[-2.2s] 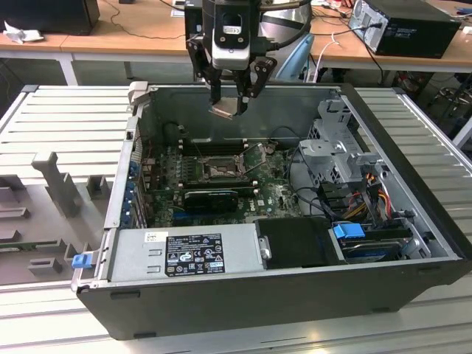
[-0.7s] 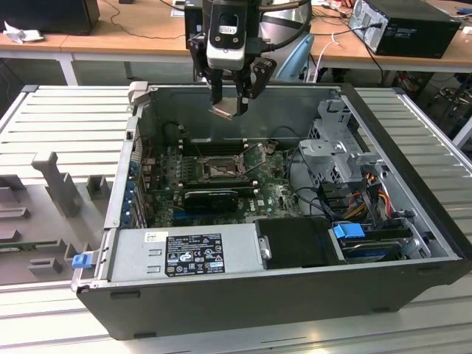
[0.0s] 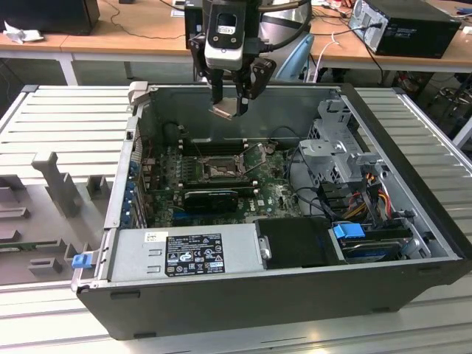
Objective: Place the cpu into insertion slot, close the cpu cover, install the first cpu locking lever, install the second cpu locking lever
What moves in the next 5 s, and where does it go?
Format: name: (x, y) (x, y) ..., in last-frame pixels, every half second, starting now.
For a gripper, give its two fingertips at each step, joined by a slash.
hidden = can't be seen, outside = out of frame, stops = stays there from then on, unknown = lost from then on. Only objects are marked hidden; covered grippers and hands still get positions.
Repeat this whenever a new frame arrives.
gripper: (240, 115)/(219, 105) (240, 116)/(220, 105) (240, 116)/(220, 105) (240, 116)/(220, 105) (240, 117)/(221, 106) (240, 117)/(222, 106) (240, 119)/(222, 107) (240, 120)/(222, 108) (239, 123)/(223, 110) (239, 126)/(224, 112) (238, 129)/(225, 115)

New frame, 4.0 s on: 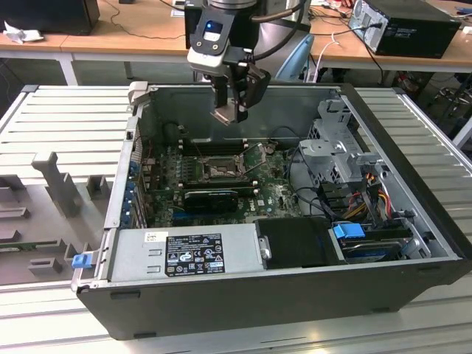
silver cpu chip: (228, 113) (228, 115) (228, 117) (229, 119) (229, 121) (229, 122) (229, 126) (229, 128) stops
gripper: (239, 123)/(223, 110) (239, 126)/(224, 112) (238, 129)/(225, 115) (237, 130)/(226, 115) (237, 131)/(227, 116) (236, 133)/(228, 118) (235, 136)/(229, 121) (234, 139)/(229, 123) stops

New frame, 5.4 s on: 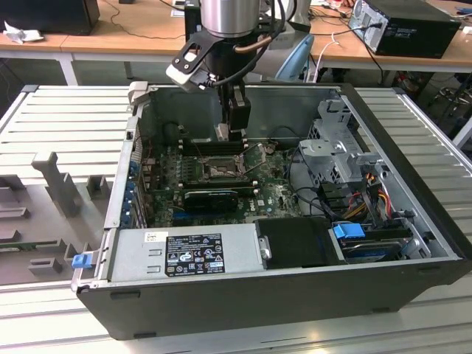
silver cpu chip: (229, 132) (229, 132) (229, 133) (229, 134) (229, 135) (229, 136) (228, 138) (228, 141) (227, 145) (227, 148) (227, 152)
gripper: (234, 142)/(229, 127) (234, 143)/(229, 127) (234, 144)/(229, 128) (234, 145)/(229, 129) (234, 145)/(229, 130) (234, 146)/(228, 131) (233, 147)/(228, 132) (231, 152)/(228, 136) (231, 155)/(228, 139) (230, 159)/(228, 143) (229, 162)/(227, 147)

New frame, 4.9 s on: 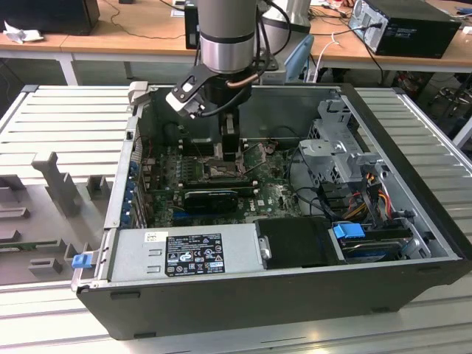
silver cpu chip: (227, 151) (227, 153) (227, 155) (226, 157) (227, 160) (227, 164) (226, 167) stops
gripper: (229, 162)/(228, 146) (228, 165)/(226, 149) (228, 167)/(226, 152) (228, 168)/(226, 153) (228, 170)/(225, 155) (227, 175)/(225, 160) (226, 177)/(224, 162) stops

